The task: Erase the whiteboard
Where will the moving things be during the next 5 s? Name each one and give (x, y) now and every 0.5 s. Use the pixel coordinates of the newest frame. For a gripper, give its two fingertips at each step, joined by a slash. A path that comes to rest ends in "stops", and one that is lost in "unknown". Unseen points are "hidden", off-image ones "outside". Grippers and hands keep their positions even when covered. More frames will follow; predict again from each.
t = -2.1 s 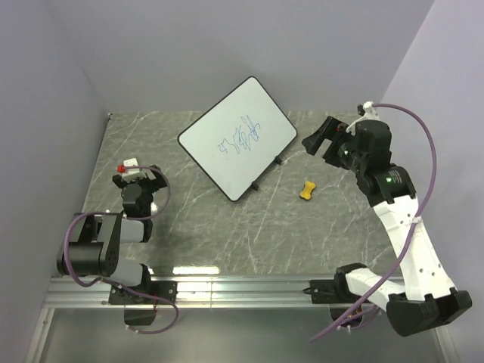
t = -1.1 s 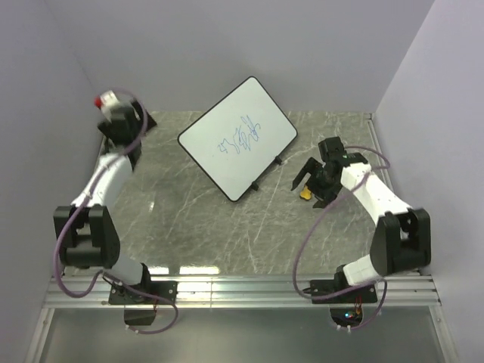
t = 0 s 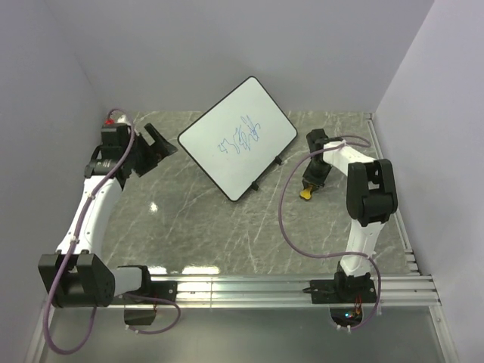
yellow bone-shaped eraser: (308, 191) (310, 193) (299, 171) (259, 147) (210, 150) (214, 151) (217, 149) (219, 140) (243, 168) (211, 134) (243, 168)
robot's left gripper: (157, 163)/(175, 148) (194, 163)/(212, 154) (202, 160)/(214, 154) (216, 154)/(217, 153) (212, 156)/(214, 156) (211, 159)/(212, 158) stops
robot's right gripper: (308, 189)/(311, 191) (311, 190)/(313, 191) (300, 177)/(304, 180) (250, 126)/(254, 129) (205, 143)/(210, 145) (226, 144)/(232, 146) (214, 144)/(219, 146) (215, 129)/(220, 132) (244, 164)/(250, 166) (204, 121)/(209, 125) (245, 170)/(250, 172)

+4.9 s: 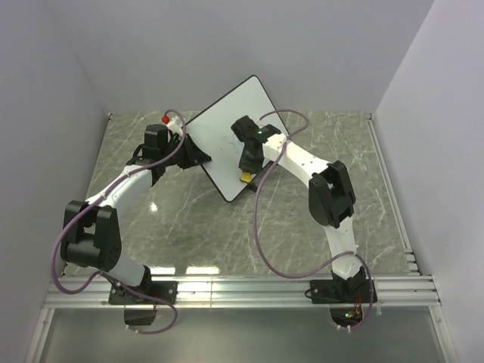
yellow bone-shaped eraser: (247, 174) (216, 123) (240, 145) (254, 153) (253, 150) (225, 140) (239, 152) (230, 141) (230, 142) (239, 142) (235, 132)
robot's right gripper: (244, 169)/(250, 171) (214, 115)/(219, 118) (255, 159)/(260, 162) (218, 118)/(223, 121) (248, 141)/(253, 144) (222, 133)/(227, 135) (233, 147)/(238, 150) (237, 138)/(242, 141) (218, 137)/(223, 140) (242, 137)/(247, 140) (231, 123)/(235, 127)

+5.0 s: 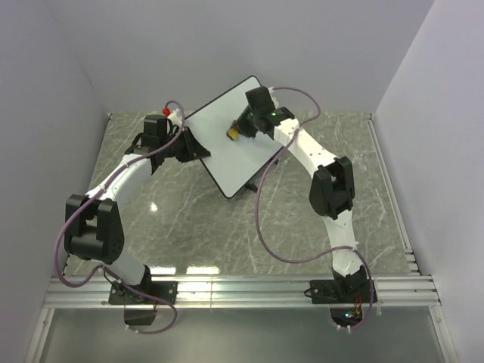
yellow bone-shaped eraser: (234, 131) (253, 156) (236, 124) (244, 132) (240, 121) (247, 137) (245, 126) (227, 102) (237, 120) (247, 137) (240, 120)
robot's right gripper: (233, 126)/(237, 130) (251, 152)/(256, 156) (231, 113)/(234, 117) (252, 140)/(256, 144) (236, 111)/(240, 115) (252, 146)/(256, 150) (241, 113)/(245, 117) (224, 93)/(226, 98) (238, 118)/(242, 123) (248, 137)/(252, 141) (231, 100)/(234, 105)

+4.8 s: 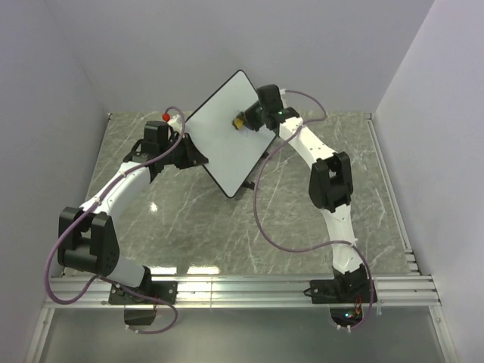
black-framed whiteboard: (233, 133) (234, 132) (235, 131) (239, 128) (239, 134) (239, 141) (242, 142) (237, 144) (235, 144) (243, 136) (238, 134)
yellow bone-shaped eraser: (240, 121) (240, 117) (249, 129) (246, 105) (249, 113) (254, 130) (255, 134) (255, 135) (256, 137) (261, 135) (259, 143)
wire easel stand with black feet: (241, 160) (241, 160) (241, 160) (242, 160) (252, 165) (262, 170) (262, 171) (262, 173) (262, 173) (265, 174) (258, 175)
robot's left gripper: (207, 162)/(208, 162) (209, 163)/(210, 162) (210, 162)/(212, 162) (217, 163)/(219, 163) (227, 195)/(227, 195) (226, 203)/(228, 203) (220, 167)/(236, 167) (189, 168)/(208, 158) (188, 167)/(205, 152) (215, 124)/(215, 124) (213, 124)/(213, 124)
robot's right gripper: (238, 116)/(241, 121) (234, 104)/(236, 110) (251, 131)/(254, 136) (243, 96)/(245, 102) (250, 119)/(252, 124) (254, 127)/(257, 132) (254, 132)/(257, 137) (255, 134)/(258, 139) (255, 135)/(258, 139) (262, 131)/(265, 136) (259, 138)/(262, 143)

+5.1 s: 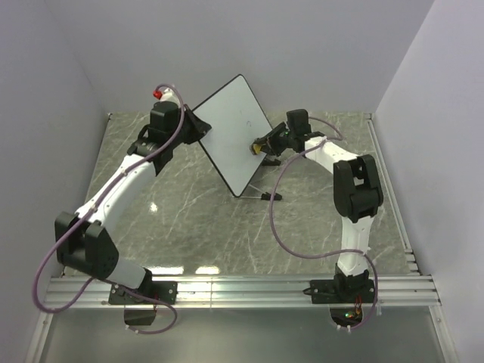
black-framed whiteboard: (234, 135) (227, 137) (226, 139) (225, 140) (226, 141) (225, 142) (227, 145) (230, 147) (239, 155) (245, 161) (239, 156)
yellow bone-shaped eraser: (258, 147) (246, 125) (234, 114) (245, 136) (281, 162) (304, 178) hidden hidden hidden hidden hidden
wire easel stand with black feet: (255, 175) (244, 177) (242, 177) (241, 177) (237, 177) (235, 177) (236, 178) (239, 180) stops
robot's left gripper: (208, 127)/(208, 127) (206, 136)/(207, 136) (206, 140)/(206, 140) (206, 141)/(206, 141) (208, 143)/(208, 143) (206, 151)/(207, 151) (207, 150)/(208, 150) (211, 148)/(211, 148) (212, 143)/(212, 143) (216, 148)/(216, 148) (213, 131)/(213, 130)
robot's right gripper: (256, 142)/(258, 147) (243, 121)/(246, 126) (221, 96)/(222, 101) (242, 136)/(244, 141) (260, 162)/(263, 167) (296, 200)/(314, 212) (297, 205)/(315, 216) (297, 206)/(315, 216) (295, 207)/(313, 217) stops

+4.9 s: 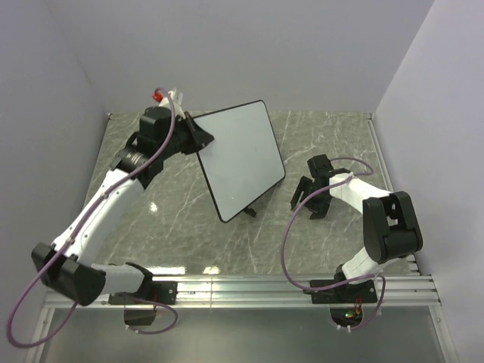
black-framed whiteboard: (239, 157) (237, 149) (230, 153) (229, 161) (231, 157) (218, 153) (224, 146) (229, 143) (225, 146) (222, 144) (216, 141)
wire easel stand with black feet: (240, 183) (240, 184) (239, 183) (238, 183) (237, 184) (223, 187) stops
robot's left gripper: (211, 136)/(211, 136) (211, 128)/(211, 128) (202, 139)/(202, 139) (204, 158)/(204, 158) (205, 161)/(205, 161) (198, 162)/(199, 162) (208, 156)/(208, 156) (215, 155)/(215, 155) (208, 163)/(209, 163) (210, 164)/(210, 164) (207, 176)/(213, 175)

